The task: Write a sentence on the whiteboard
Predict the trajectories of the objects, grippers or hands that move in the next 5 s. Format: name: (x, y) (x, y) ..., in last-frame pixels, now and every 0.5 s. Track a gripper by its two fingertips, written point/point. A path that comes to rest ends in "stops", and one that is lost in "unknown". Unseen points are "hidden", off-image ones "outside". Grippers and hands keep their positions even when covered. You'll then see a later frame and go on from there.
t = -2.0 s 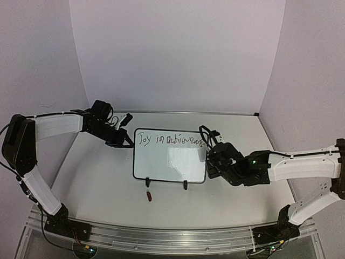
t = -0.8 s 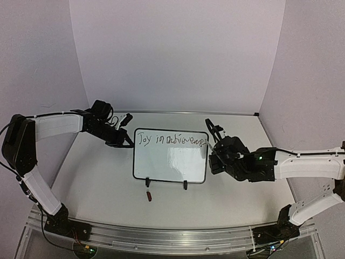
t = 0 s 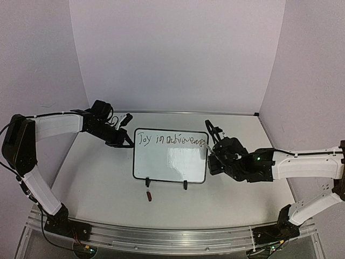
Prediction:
white marker: (212, 152) (212, 156) (213, 157) (212, 156) (210, 154) (210, 154) (210, 155) (210, 156) (210, 158) (215, 155) (223, 148)
right gripper: (209, 156)/(213, 154) (209, 160)/(213, 157) (210, 162)/(215, 159) (209, 161)/(214, 158) (208, 160)/(212, 156) (208, 159)/(212, 156) (208, 160)/(212, 157) (208, 162)/(211, 159) (208, 164)/(212, 160) (213, 160)/(217, 157) (221, 153)/(225, 150)

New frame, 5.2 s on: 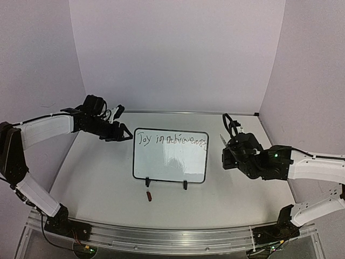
white marker: (226, 145) (231, 143) (232, 143) (232, 144) (233, 145) (233, 146) (233, 146) (235, 146) (237, 147) (238, 147) (220, 151)
left gripper: (133, 136)/(132, 138) (140, 156)/(139, 158) (144, 168)/(144, 170) (148, 178)/(147, 179) (147, 175)/(146, 177) (146, 173)/(145, 175) (150, 182)/(149, 185) (157, 185)/(157, 188) (169, 189)/(167, 191) (170, 188)/(168, 190) (162, 177)/(161, 179)
right gripper: (224, 149)/(228, 147) (230, 147)/(234, 145) (231, 146)/(235, 144) (231, 147)/(235, 145) (231, 148)/(235, 146) (232, 149)/(236, 147) (232, 149)/(236, 147) (234, 149)/(238, 147) (236, 151)/(239, 149) (237, 151)/(241, 149) (219, 155)/(223, 153)

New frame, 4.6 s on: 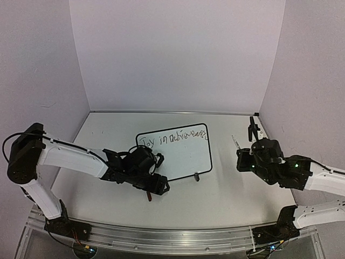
white marker: (238, 147) (213, 152) (187, 158) (162, 164) (158, 166) (158, 166) (158, 165) (158, 164) (158, 164) stops
left gripper: (169, 187)/(168, 190) (159, 173)/(159, 176) (150, 159)/(149, 161) (140, 144)/(139, 147) (140, 147)/(139, 149) (140, 148)/(139, 151) (141, 149)/(140, 151) (142, 150)/(141, 153) stops
right gripper: (237, 151)/(241, 149) (213, 156)/(216, 154) (188, 162)/(191, 160) (163, 168)/(166, 165) (159, 171)/(162, 168) stops

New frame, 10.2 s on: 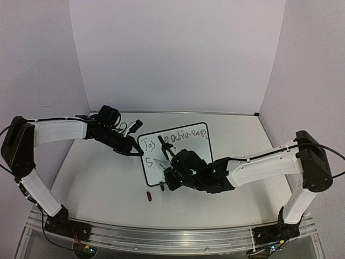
white marker: (163, 167) (164, 170) (164, 166) (165, 166) (166, 165) (167, 165) (168, 164) (169, 164) (171, 166) (173, 167) (174, 162)
right gripper: (163, 172)/(167, 168) (165, 175)/(168, 172) (164, 171)/(168, 168) (165, 171)/(169, 168) (166, 170)/(169, 167) (166, 170)/(170, 167) (167, 170)/(170, 167) (167, 170)/(171, 167) (170, 172)/(174, 169) (171, 173)/(175, 170) (174, 167)/(178, 165)

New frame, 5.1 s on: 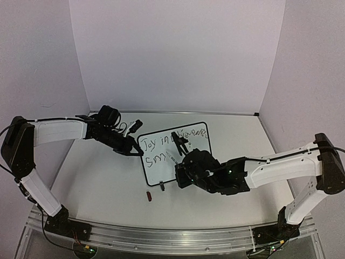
white marker: (175, 161) (177, 162) (176, 161) (176, 165) (176, 168) (175, 163) (176, 164) (177, 167) (178, 166) (179, 159) (179, 156)
right gripper: (175, 166)/(178, 163) (176, 169)/(179, 165) (174, 169)/(179, 165) (174, 172)/(178, 168) (175, 174)/(179, 170) (173, 170)/(177, 166) (173, 171)/(178, 167) (175, 173)/(179, 169) (175, 173)/(179, 169) (176, 166)/(180, 162) (176, 163)/(180, 160)

